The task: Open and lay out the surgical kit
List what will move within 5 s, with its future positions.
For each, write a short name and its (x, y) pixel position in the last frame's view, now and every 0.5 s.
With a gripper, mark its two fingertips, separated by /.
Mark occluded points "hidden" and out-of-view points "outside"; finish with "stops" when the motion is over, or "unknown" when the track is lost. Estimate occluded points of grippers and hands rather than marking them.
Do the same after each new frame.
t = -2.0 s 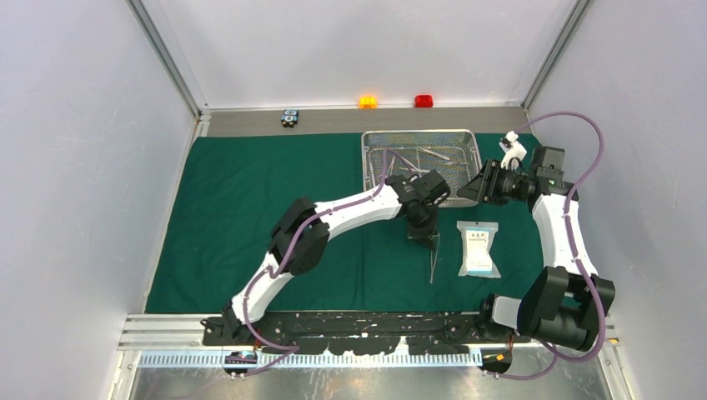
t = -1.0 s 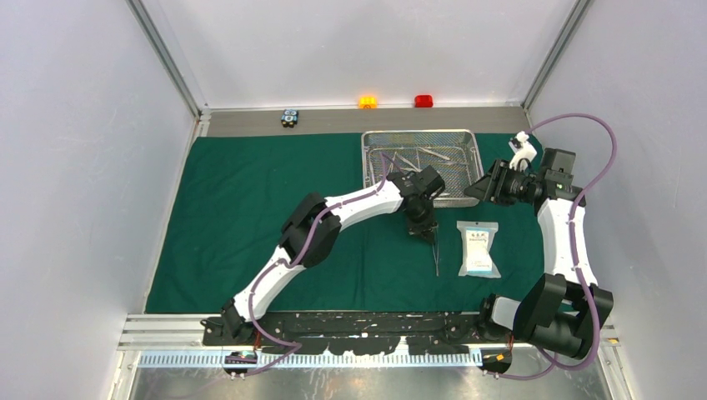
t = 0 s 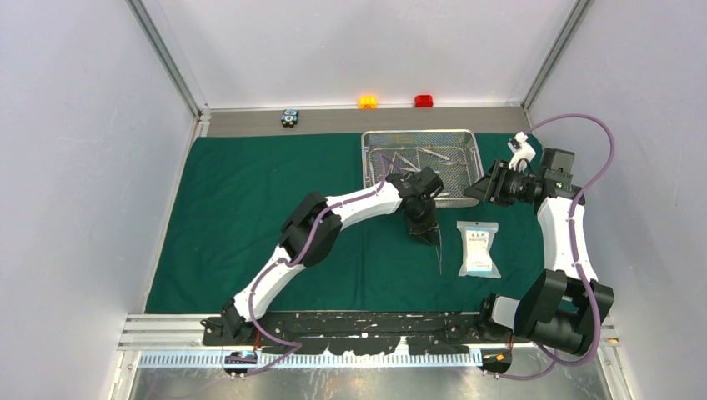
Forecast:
short steel tweezers: (452, 164) (452, 164) (452, 164) (452, 164) (452, 164) (452, 164) (453, 156) (439, 186) (428, 219) (417, 235) (409, 240)
robot's left gripper: (431, 244)/(438, 243) (420, 227)/(442, 228) (379, 190)/(401, 201) (375, 189)/(393, 206) (376, 184)/(393, 203) (375, 184)/(392, 203) (360, 170)/(381, 183) (343, 153)/(367, 159) (326, 146)/(352, 152) (310, 164)/(337, 172) (303, 158)/(331, 166)
robot's right gripper: (466, 192)/(475, 194) (454, 176)/(466, 176) (449, 156)/(464, 150) (447, 166)/(458, 157) (440, 169)/(447, 159) (444, 166)/(445, 164) (444, 163)/(445, 162) (440, 170)/(441, 169) (426, 215)/(426, 215) (416, 233)/(417, 233) (409, 237)/(409, 237)

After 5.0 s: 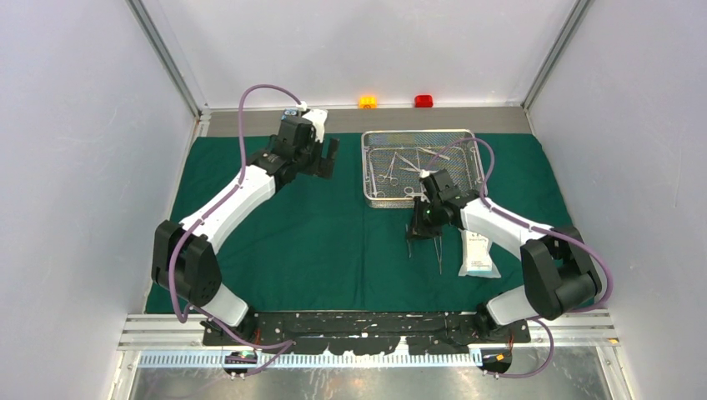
short steel tweezers: (409, 241) (402, 241) (398, 245) (400, 249) stops
robot's left gripper: (302, 158)/(331, 165) (298, 158)/(327, 166) (297, 157)/(326, 165) (297, 157)/(326, 165) (297, 157)/(326, 165) (297, 157)/(326, 165) (297, 157)/(326, 166) (296, 159)/(326, 167) (295, 159)/(326, 167) (291, 157)/(323, 165) (290, 144)/(323, 154)
robot's right gripper: (408, 237)/(408, 237) (402, 240)/(403, 240) (396, 239)/(397, 239) (400, 248)/(401, 248) (403, 247)/(404, 247) (402, 248)/(403, 248) (401, 249)/(403, 249) (399, 251)/(403, 251) (397, 249)/(404, 250) (401, 215)/(420, 218) (415, 157)/(447, 152)

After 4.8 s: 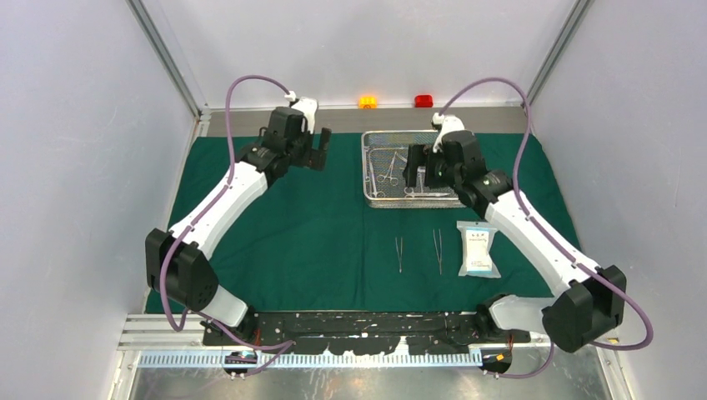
medium steel tweezers: hidden (434, 154) (434, 154) (434, 154) (434, 154) (435, 155) (435, 156) (425, 163) (412, 182) (405, 196) (406, 194)
robot's left gripper: (288, 148)/(321, 156) (301, 152)/(331, 165) (308, 157)/(335, 173) (312, 162)/(338, 177) (316, 153)/(342, 168) (317, 154)/(343, 168) (318, 154)/(344, 168) (335, 146)/(360, 154) (374, 154)/(391, 156) (391, 176)/(406, 177) (392, 175)/(405, 175)
robot's right gripper: (407, 173)/(438, 171) (430, 150)/(453, 142) (430, 155)/(442, 146) (429, 155)/(437, 147) (429, 154)/(434, 149) (431, 155)/(433, 153) (432, 154)/(433, 153) (429, 145)/(430, 144) (408, 185)/(409, 185) (405, 194)/(406, 194) (406, 193)/(407, 193)

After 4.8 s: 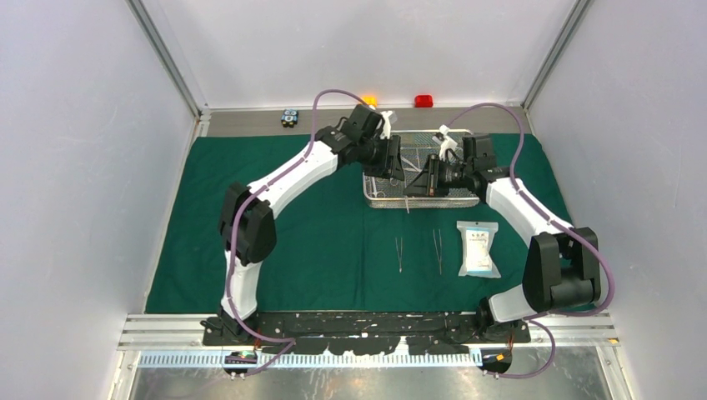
medium steel tweezers: (405, 194) (407, 194) (408, 195) (408, 196) (408, 196) (408, 196) (407, 197) (406, 198) (399, 210) (406, 229) (416, 250)
robot's left gripper: (390, 177)/(403, 177) (395, 176)/(407, 176) (394, 183)/(404, 182) (396, 180)/(406, 179) (400, 178)/(410, 177) (401, 182)/(411, 181) (403, 183)/(410, 183) (407, 184)/(410, 183) (403, 194)/(404, 194) (409, 221)/(410, 221) (417, 238)/(418, 238)
robot's right gripper: (405, 192)/(407, 192) (407, 192)/(408, 192) (407, 193)/(409, 193) (407, 194)/(408, 195) (407, 194)/(408, 195) (407, 195)/(408, 196) (406, 195)/(408, 195) (407, 195)/(408, 196) (408, 201)/(417, 202) (437, 196)/(448, 198) (454, 191)/(464, 194)

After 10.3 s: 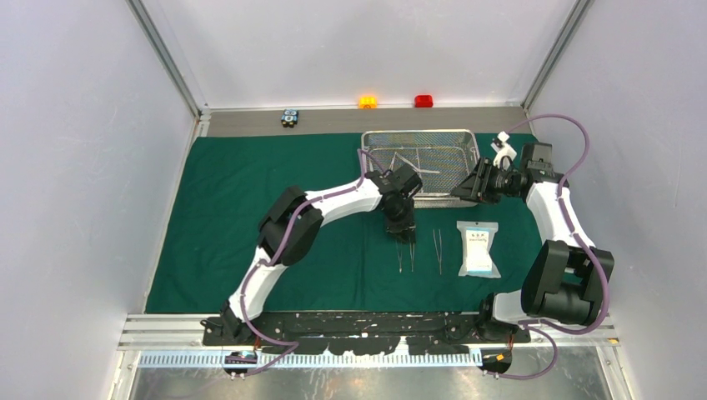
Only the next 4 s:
robot's left gripper: (406, 240)/(413, 239) (402, 219)/(412, 218) (364, 173)/(378, 171) (355, 174)/(368, 170) (357, 173)/(370, 169) (354, 172)/(367, 168) (351, 171)/(365, 167) (353, 168)/(367, 163) (375, 168)/(387, 161)
robot's right gripper: (453, 193)/(461, 196) (438, 160)/(448, 161) (409, 158)/(420, 154) (409, 165)/(418, 160) (408, 167)/(415, 162) (410, 164)/(411, 163) (409, 158)/(410, 158) (404, 146)/(405, 145) (399, 169)/(400, 169)

